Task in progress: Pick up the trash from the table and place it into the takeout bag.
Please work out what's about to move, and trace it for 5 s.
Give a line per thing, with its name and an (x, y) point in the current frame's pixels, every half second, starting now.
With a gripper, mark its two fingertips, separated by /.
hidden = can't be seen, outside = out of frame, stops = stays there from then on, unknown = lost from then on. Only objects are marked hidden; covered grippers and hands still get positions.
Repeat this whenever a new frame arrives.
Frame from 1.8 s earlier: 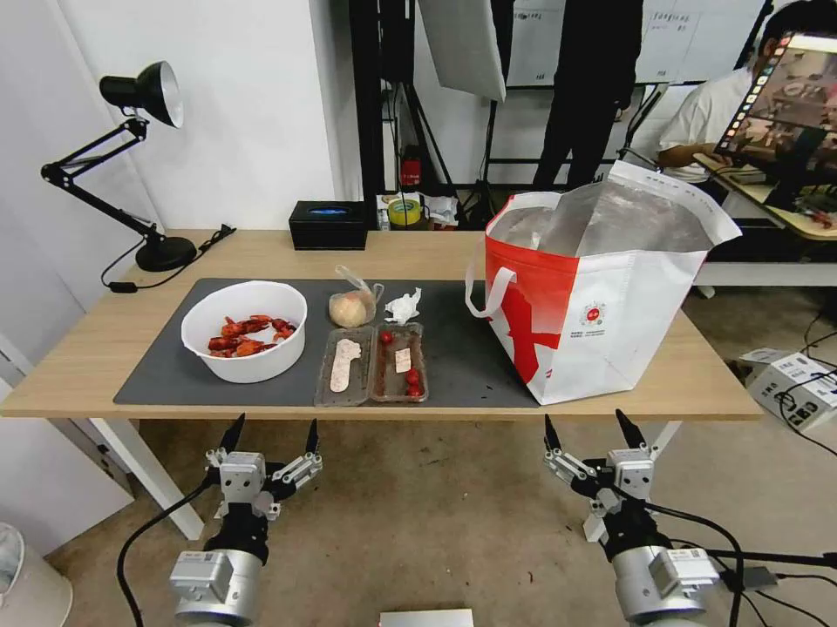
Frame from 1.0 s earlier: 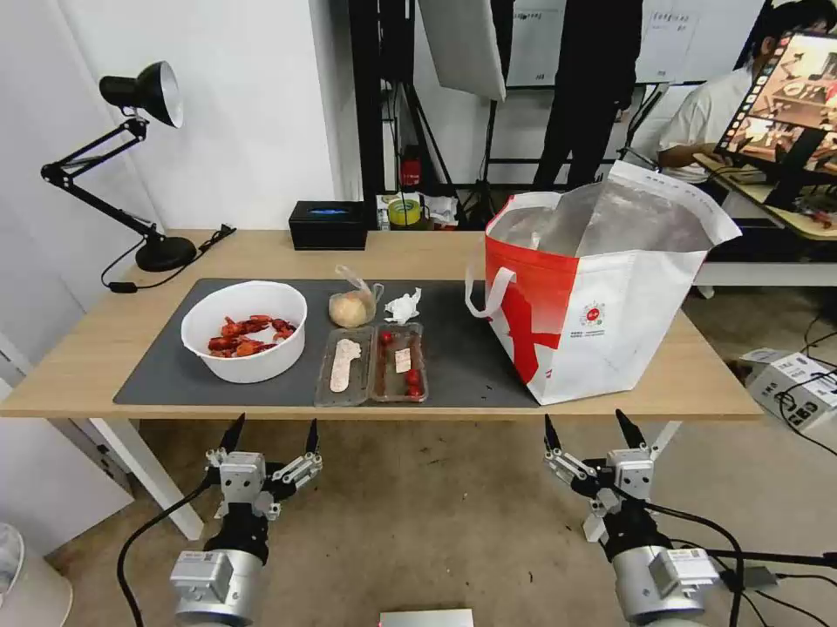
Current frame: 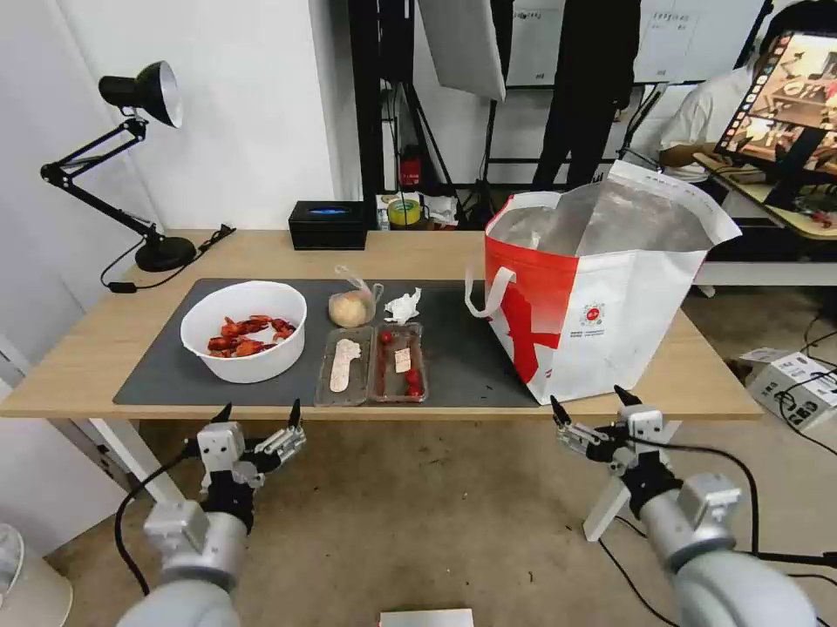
robot's left gripper: (231, 408)/(298, 401) (242, 402)/(303, 391) (243, 405)/(304, 395) (246, 406)/(306, 395) (287, 402)/(331, 373) (326, 415)/(352, 371) (342, 420)/(365, 375) (355, 415)/(375, 369) (360, 411)/(379, 365) (362, 409)/(380, 364) (356, 408)/(372, 362)
robot's right gripper: (618, 391)/(553, 400) (621, 363)/(560, 380) (618, 365)/(558, 381) (617, 367)/(556, 382) (609, 373)/(549, 388) (611, 375)/(551, 390) (612, 378)/(552, 392) (614, 381)/(554, 395) (615, 385)/(555, 398) (615, 389)/(555, 401) (615, 392)/(555, 404)

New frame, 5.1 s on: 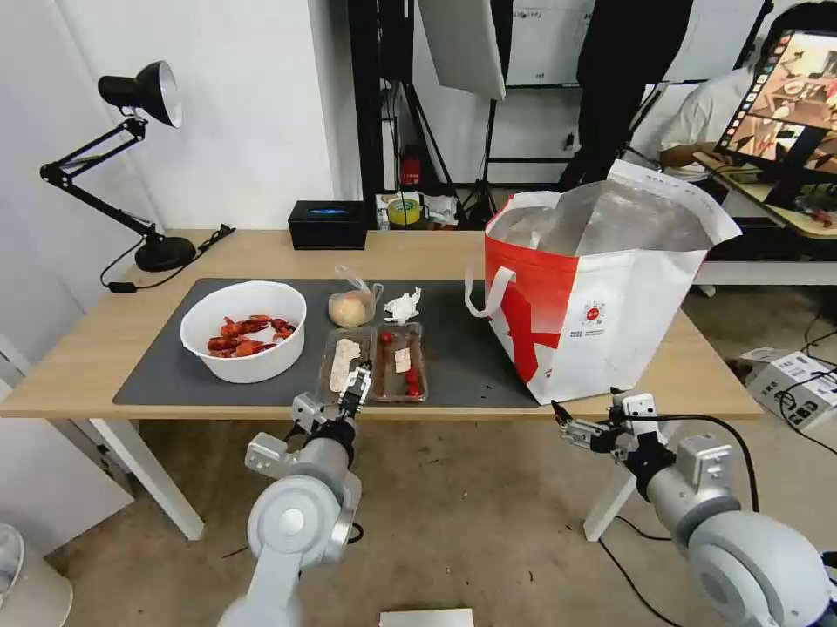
clear plastic clamshell box: (373, 364) (372, 362) (375, 358) (385, 354) (397, 357) stops
robot's left gripper: (355, 407)/(370, 362) (356, 402)/(368, 356) (349, 382)/(357, 336) (350, 363)/(357, 317) (373, 362)/(386, 320) (382, 356)/(414, 326) (377, 324)/(419, 338) (401, 353)/(411, 362) (398, 370)/(398, 370) (397, 377)/(398, 377) (394, 377)/(394, 378)
robot's right gripper: (614, 392)/(554, 404) (612, 396)/(553, 407) (611, 401)/(552, 412) (611, 403)/(552, 413) (612, 400)/(553, 411) (612, 405)/(552, 416) (605, 399)/(546, 409) (596, 400)/(539, 408) (581, 403)/(526, 411) (537, 389)/(494, 386) (496, 378)/(465, 361)

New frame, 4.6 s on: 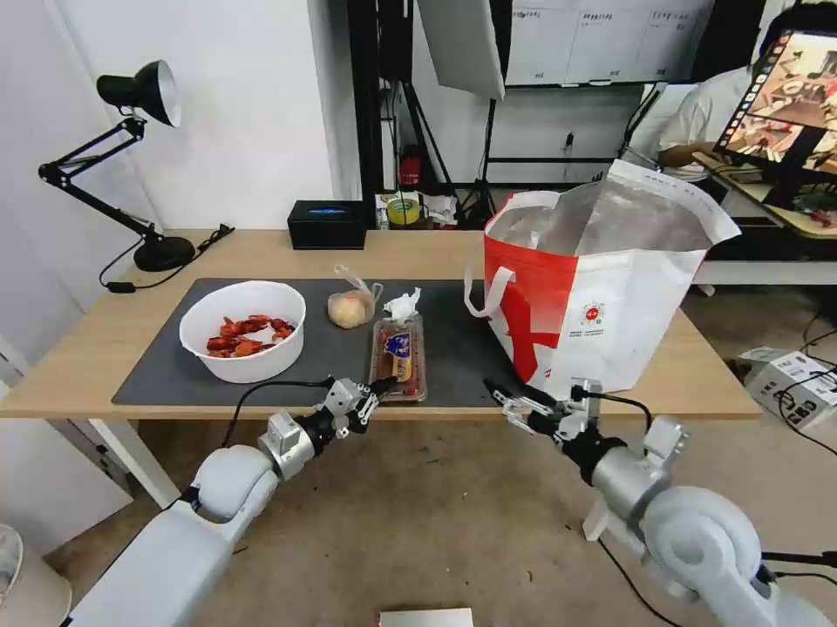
robot's right gripper: (526, 390)/(486, 384) (491, 372)/(460, 355) (476, 363)/(440, 344) (449, 355)/(411, 338) (425, 359)/(385, 344) (419, 362)/(378, 349) (415, 361)/(373, 349) (409, 361)/(366, 349) (409, 360)/(366, 349) (400, 365)/(374, 358) (395, 364)/(394, 364)

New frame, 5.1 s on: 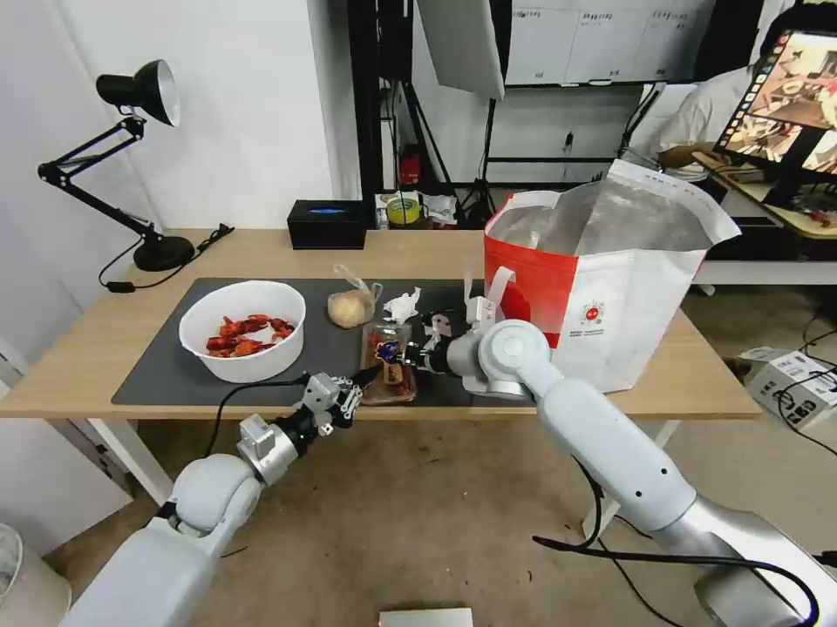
clear plastic clamshell box: (388, 363) (391, 325) (416, 270) (525, 172) (607, 178) hidden hidden hidden hidden hidden hidden
robot's left gripper: (379, 367)/(380, 367) (330, 361)/(339, 367) (287, 382)/(324, 402) (270, 387)/(322, 415) (284, 386)/(335, 414) (286, 387)/(337, 415) (282, 383)/(334, 410) (261, 382)/(315, 407) (195, 383)/(258, 395) (185, 399)/(248, 410) (173, 415)/(236, 425)
robot's right gripper: (395, 363)/(395, 363) (394, 348)/(393, 348) (415, 254)/(414, 253) (555, 158)/(555, 158) (611, 185)/(611, 184) (602, 217)/(584, 205) (614, 213)/(571, 194) (595, 218)/(538, 236) (609, 293)/(547, 314) (602, 380)/(542, 393) (588, 411)/(530, 420)

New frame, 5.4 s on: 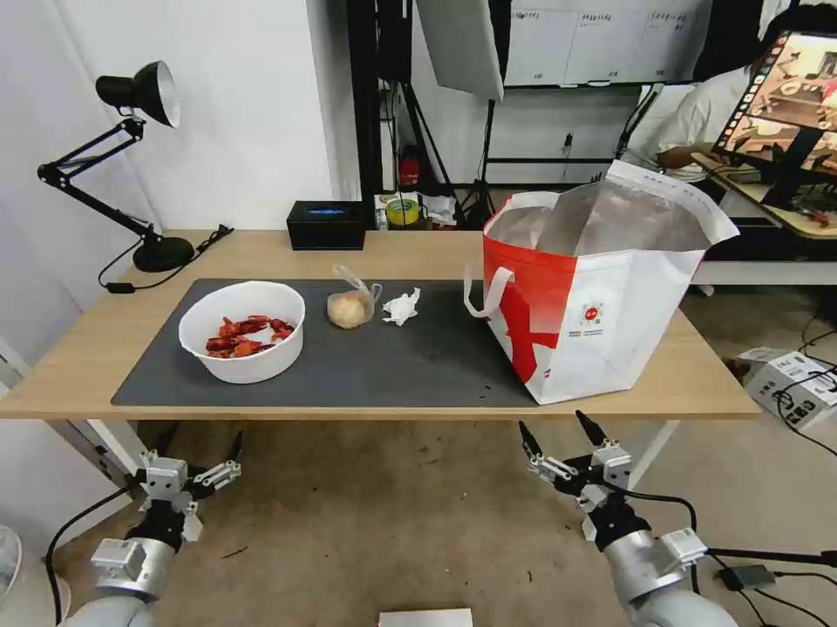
robot's right gripper: (578, 416)/(522, 426) (548, 406)/(494, 422) (494, 369)/(444, 396) (443, 328)/(395, 351) (415, 305)/(367, 317) (417, 295)/(371, 303) (414, 296)/(369, 303) (421, 297)/(377, 303) (428, 307)/(385, 313) stops

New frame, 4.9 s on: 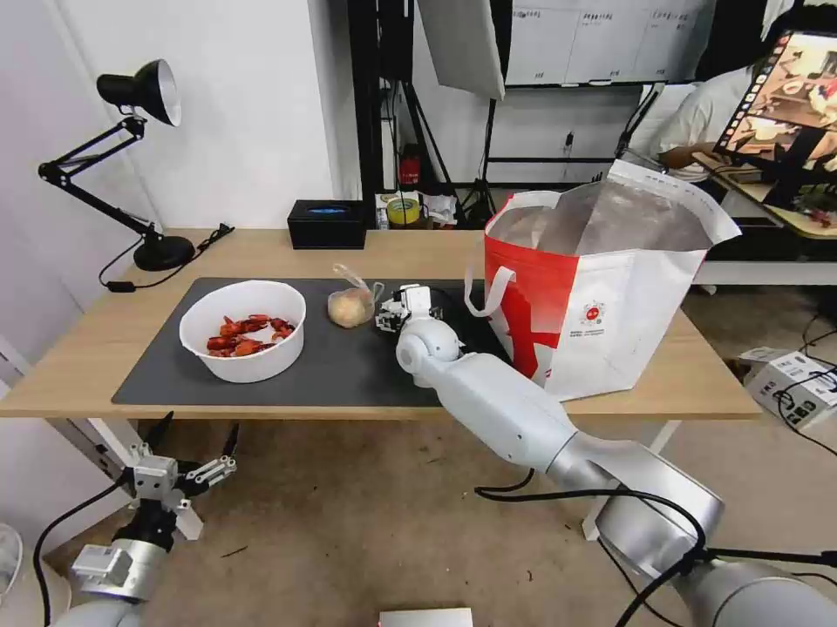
crumpled white tissue: (403, 307) (404, 306) (404, 300) (404, 291) (456, 204) (554, 176) (572, 189) hidden hidden hidden hidden
robot's left gripper: (172, 415)/(238, 425) (173, 415)/(238, 425) (173, 414)/(238, 424) (175, 416)/(240, 426) (178, 412)/(244, 423) (194, 401)/(258, 415) (197, 401)/(261, 415) (199, 402)/(263, 416) (204, 400)/(267, 414) (198, 391)/(262, 405) (202, 389)/(266, 402)
robot's right gripper: (429, 310)/(386, 315) (419, 312)/(396, 314) (408, 313)/(408, 313) (401, 301)/(401, 301) (456, 209)/(456, 209) (557, 196)/(557, 196) (583, 205)/(554, 201) (600, 216)/(542, 212) (601, 208)/(543, 204) (560, 213)/(502, 228) (576, 288)/(517, 307)

